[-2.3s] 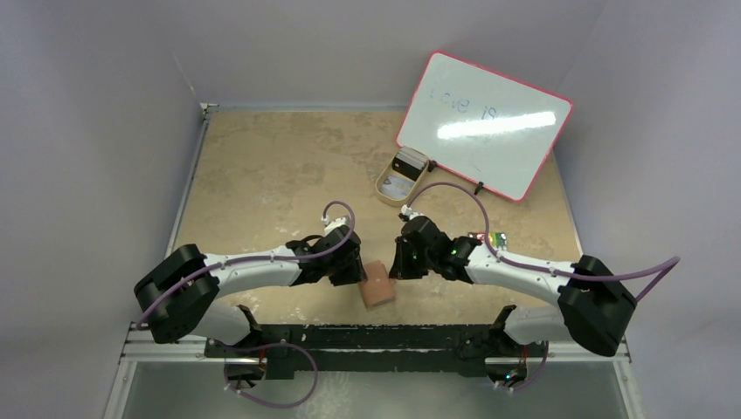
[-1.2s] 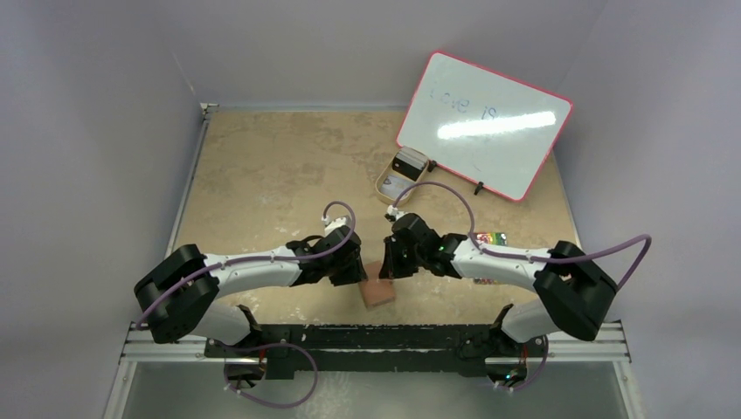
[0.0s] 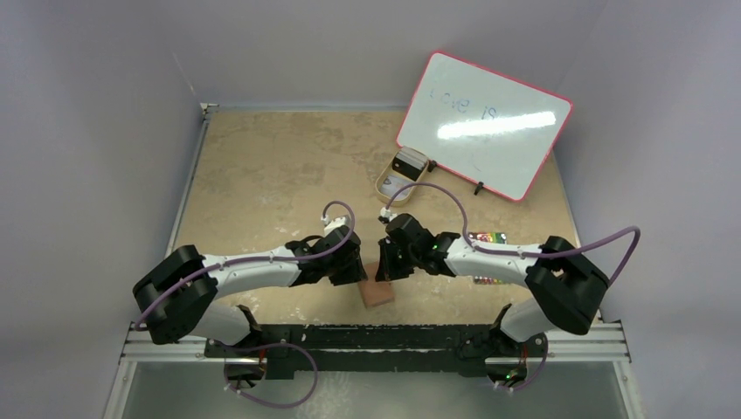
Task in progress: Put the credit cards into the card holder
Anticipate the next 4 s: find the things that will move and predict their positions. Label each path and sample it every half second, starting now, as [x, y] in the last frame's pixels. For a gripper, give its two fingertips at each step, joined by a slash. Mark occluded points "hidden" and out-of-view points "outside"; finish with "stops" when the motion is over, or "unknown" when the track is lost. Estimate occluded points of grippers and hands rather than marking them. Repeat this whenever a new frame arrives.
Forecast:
robot's left gripper: [357, 279]/[366, 277] [356, 279]/[366, 277] [356, 279]/[365, 277] [356, 279]/[365, 277] [355, 279]/[364, 278] [348, 264]/[359, 261] [315, 214]/[339, 208] [289, 208]/[313, 202] [285, 208]/[309, 202]
robot's right gripper: [377, 278]/[377, 278] [376, 278]/[376, 278] [376, 281]/[376, 281] [373, 281]/[373, 281] [369, 284]/[369, 284] [363, 271]/[370, 269] [372, 224]/[402, 221] [398, 205]/[428, 206] [396, 205]/[427, 206]

